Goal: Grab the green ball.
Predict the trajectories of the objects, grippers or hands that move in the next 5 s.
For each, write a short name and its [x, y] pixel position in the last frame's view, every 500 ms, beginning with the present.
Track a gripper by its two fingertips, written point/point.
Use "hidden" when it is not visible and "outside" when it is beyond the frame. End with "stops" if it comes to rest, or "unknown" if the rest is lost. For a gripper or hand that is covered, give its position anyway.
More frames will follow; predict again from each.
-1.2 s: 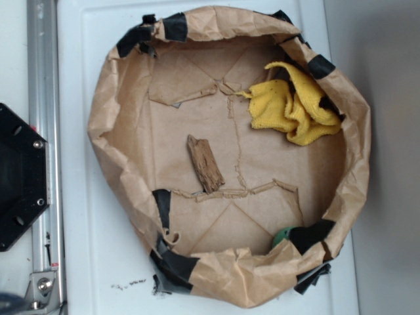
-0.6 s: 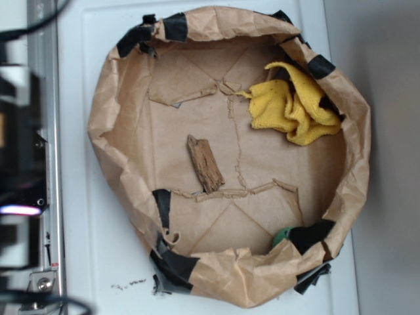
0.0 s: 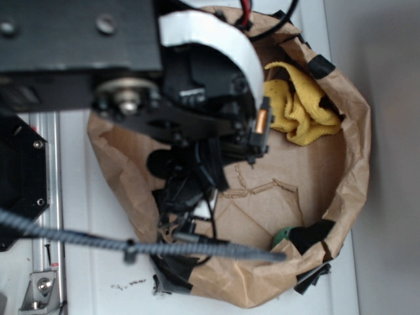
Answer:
green ball: [287, 242] [287, 242] [287, 242] [287, 242] [287, 242] [287, 243] [286, 249] [286, 262] [287, 272] [288, 241] [288, 190]
brown paper bag with black tape: [230, 156] [230, 156] [230, 156] [230, 156] [231, 157] [233, 157] [237, 159] [240, 168] [241, 177] [238, 177] [235, 175]
brown piece of wood: hidden [205, 164] [205, 164] [205, 164] [205, 164] [205, 164] [207, 166] [208, 175] [209, 182] stops
yellow cloth: [294, 105] [294, 105] [294, 105] hidden hidden [292, 106] [286, 110] [284, 122] [286, 132] [290, 130] [294, 126]
black robot gripper: [192, 157]/[211, 115] [222, 169]/[241, 127] [222, 169]/[241, 127] [257, 174]/[283, 135] [262, 195]/[293, 160] [255, 220]/[290, 189] [261, 241]/[297, 213] [267, 266]/[303, 240] [273, 281]/[303, 259] [275, 250]/[301, 231] [275, 198]/[302, 181]

